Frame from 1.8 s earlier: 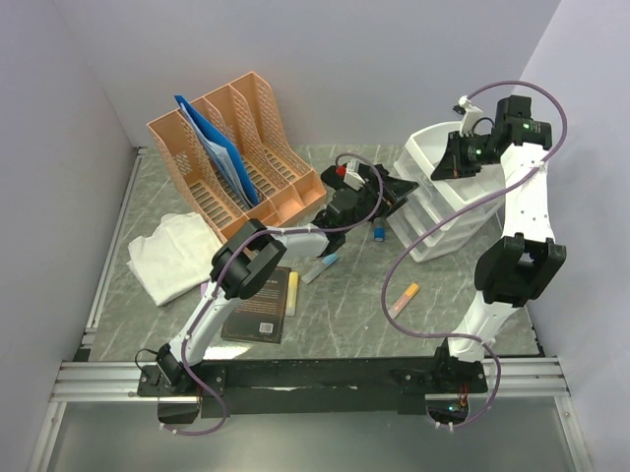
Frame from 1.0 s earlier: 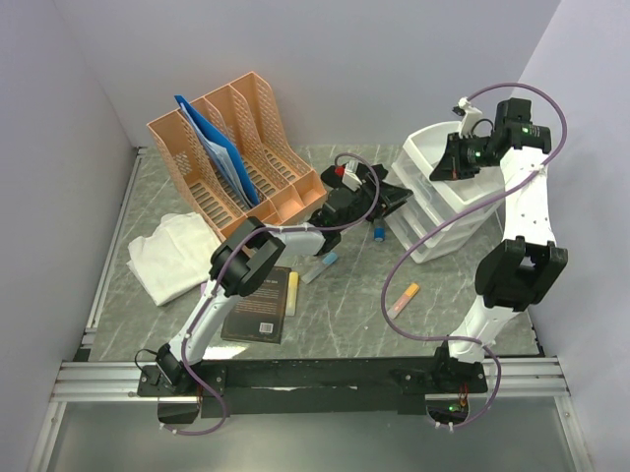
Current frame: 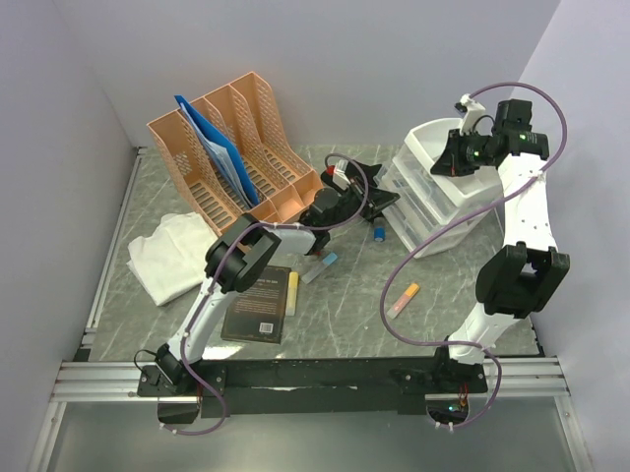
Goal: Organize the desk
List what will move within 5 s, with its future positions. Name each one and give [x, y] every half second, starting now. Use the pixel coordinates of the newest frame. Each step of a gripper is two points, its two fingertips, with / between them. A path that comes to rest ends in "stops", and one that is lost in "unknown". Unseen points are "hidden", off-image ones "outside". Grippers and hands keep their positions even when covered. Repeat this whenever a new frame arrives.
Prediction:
white plastic drawer organizer: [453, 187] [458, 185] [465, 182] stops
small blue and grey stamp: [379, 230] [379, 230] [379, 230] [379, 230] [377, 230] [371, 230] [362, 231] hidden [344, 234] [346, 234] [350, 234]
robot's left gripper: [398, 195]/[398, 194] [390, 198]/[391, 197] [383, 209]/[386, 205] [362, 214]/[380, 210] [312, 179]/[341, 180] [272, 204]/[301, 200] [262, 229]/[288, 222] [260, 240]/[285, 231] [262, 242]/[286, 233] [262, 242]/[287, 233] [270, 245]/[293, 234]
robot's right gripper: [434, 171]/[434, 171] [439, 169]/[439, 169] [446, 180]/[446, 180] [450, 181]/[454, 178] [455, 183]/[471, 173] [426, 192]/[439, 175] [398, 300]/[388, 268] [357, 256]/[367, 237] [341, 232]/[359, 226] [340, 236]/[349, 233] [344, 237]/[350, 233]

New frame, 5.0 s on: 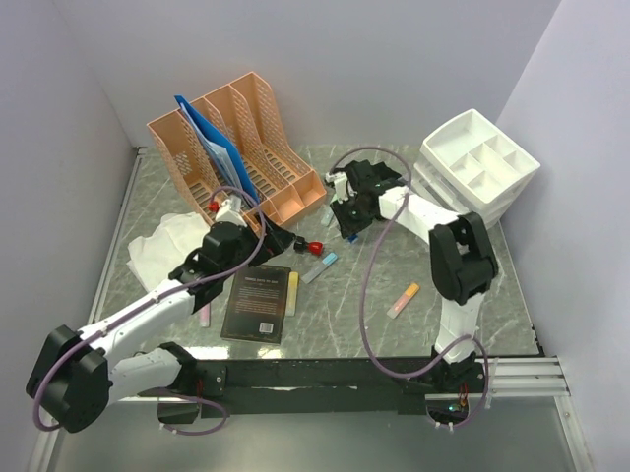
small blue and grey stamp: [350, 234] hidden hidden hidden [417, 218] stops
red and black stamp: [308, 246] [308, 246] [308, 246] [309, 248] [310, 250] [310, 250] hidden hidden [385, 207] [406, 207] [417, 205]
robot's left gripper: [271, 246]/[294, 235] [284, 250]/[307, 238] [304, 249]/[329, 235] [307, 259]/[334, 245] [310, 252]/[323, 241] [305, 257]/[319, 244] [308, 257]/[318, 250] [339, 235]/[351, 230] [393, 206]/[403, 199] [414, 205]/[422, 197] [421, 198]/[433, 184]
robot's right gripper: [344, 236]/[351, 232] [382, 205]/[388, 199] [415, 205]/[422, 200] [408, 207]/[423, 198] [400, 212]/[415, 201] [397, 214]/[412, 205] [397, 215]/[413, 205] [399, 206]/[415, 196] [432, 167]/[454, 160] stops

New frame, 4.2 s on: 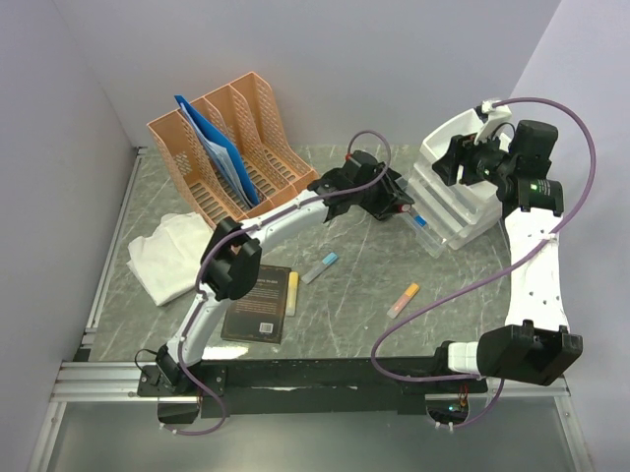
red and black stamp: [400, 207] [411, 206] [423, 205] [431, 205] [431, 206] [429, 207] [427, 207] [431, 218] [439, 230] stops
robot's left gripper: [403, 210]/[412, 202] [420, 200]/[431, 187] [409, 199]/[423, 186] [347, 177]/[364, 167] [306, 187]/[328, 178] [299, 191]/[322, 182] [297, 194]/[320, 185] [301, 196]/[324, 188] [307, 196]/[331, 188] [321, 200]/[344, 191] [330, 208]/[353, 200]
robot's right gripper: [434, 164]/[456, 158] [432, 165]/[455, 158] [432, 166]/[455, 159] [430, 185]/[446, 181] [439, 207]/[444, 206] [432, 208]/[434, 207] [409, 182]/[411, 181] [425, 194]/[429, 192] [453, 225]/[456, 223] [436, 189]/[448, 181] [437, 178]/[451, 172]

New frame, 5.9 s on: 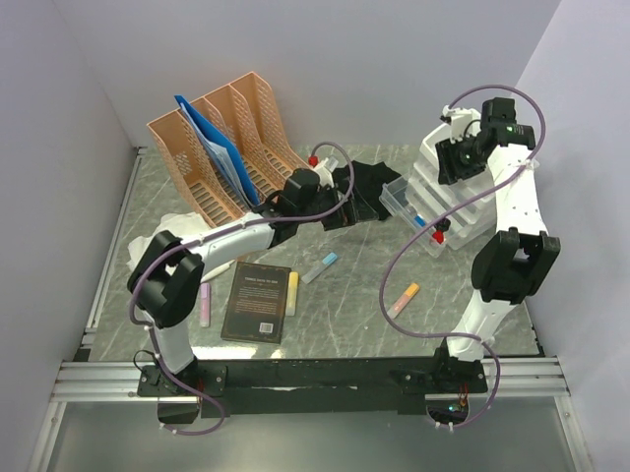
white plastic drawer organizer: [468, 181] [465, 183] [463, 187] [448, 196] [446, 197] [446, 198] [446, 198] [448, 197] [451, 196] stops
robot's left gripper: [354, 222]/[377, 216] [373, 232]/[389, 229] [392, 238]/[396, 237] [404, 227]/[410, 225] [401, 222]/[410, 219] [378, 228]/[390, 224] [377, 222]/[390, 216] [386, 231]/[400, 220] [392, 225]/[405, 212] [400, 222]/[412, 211] [399, 218]/[405, 212]
robot's right gripper: [440, 182]/[454, 176] [446, 179]/[446, 179] [438, 184]/[438, 184] [417, 196]/[417, 196] [416, 196]/[416, 196] [420, 191]/[420, 191] [425, 189]/[425, 189] [427, 184]/[427, 184] [431, 181]/[431, 181] stops

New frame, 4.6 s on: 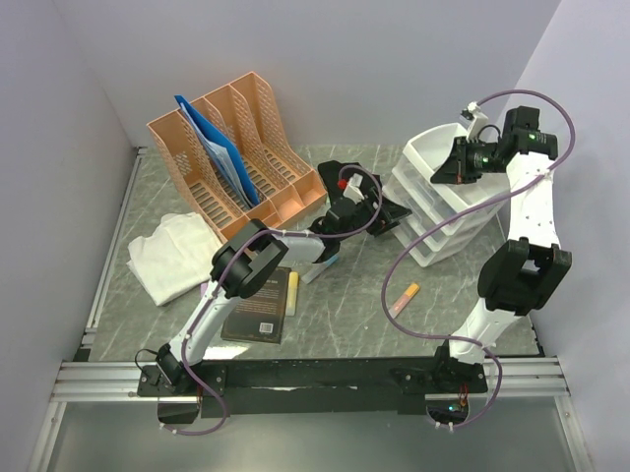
white plastic drawer organizer: [454, 194] [453, 192] [452, 191] [452, 190] [459, 190] [474, 189] [474, 189] [474, 189] [474, 189] [474, 189] [464, 191]
robot's left gripper: [400, 221]/[411, 211] [399, 217]/[404, 212] [395, 220]/[398, 215] [385, 216]/[387, 214] [380, 219]/[383, 215] [372, 219]/[380, 215] [347, 187]/[368, 188] [302, 173]/[333, 174] [269, 199]/[299, 193] [267, 206]/[297, 200] [274, 213]/[303, 207]
robot's right gripper: [431, 180]/[431, 180] [432, 179]/[432, 179] [436, 177]/[436, 177] [442, 172]/[442, 172] [445, 180]/[445, 180] [454, 187]/[457, 186] [455, 186]/[469, 178] [436, 181]/[452, 168] [403, 235]/[418, 225] [408, 238]/[422, 230] [408, 242]/[408, 242]

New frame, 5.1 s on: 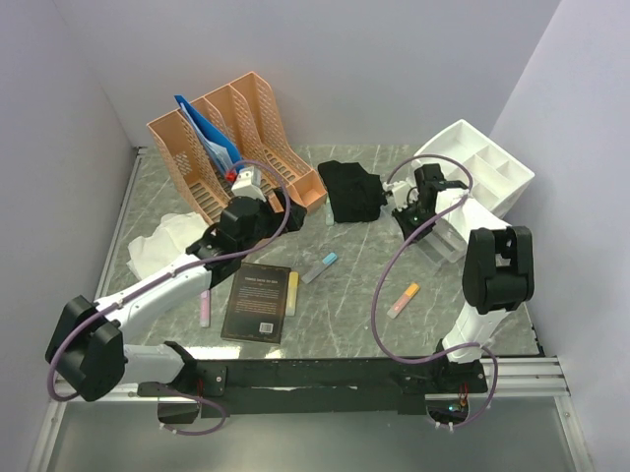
orange highlighter: [404, 300] [404, 300] [404, 300] [403, 299] [398, 282] [389, 253] [412, 228] [413, 242] stops
blue highlighter: [320, 267] [320, 267] [320, 267] [320, 267] [320, 267] [320, 267] [320, 267] [320, 267] [320, 267] [319, 267] [350, 257]
robot's left gripper: [275, 214]/[304, 209] [283, 217]/[311, 212] [285, 215]/[313, 210] [284, 216]/[313, 210] [282, 217]/[311, 212] [288, 235]/[316, 230] [311, 248]/[341, 252] [311, 258]/[340, 266] [314, 262]/[337, 269] [316, 263]/[324, 266] [344, 257]/[351, 258]
robot's right gripper: [406, 244]/[407, 243] [398, 242]/[409, 230] [396, 292]/[391, 266] [408, 310]/[400, 289] [401, 301]/[399, 294] [380, 258]/[382, 251] [405, 226]/[412, 221] [414, 236]/[424, 231] [402, 240]/[413, 234] [396, 233]/[406, 226] [404, 200]/[415, 193]

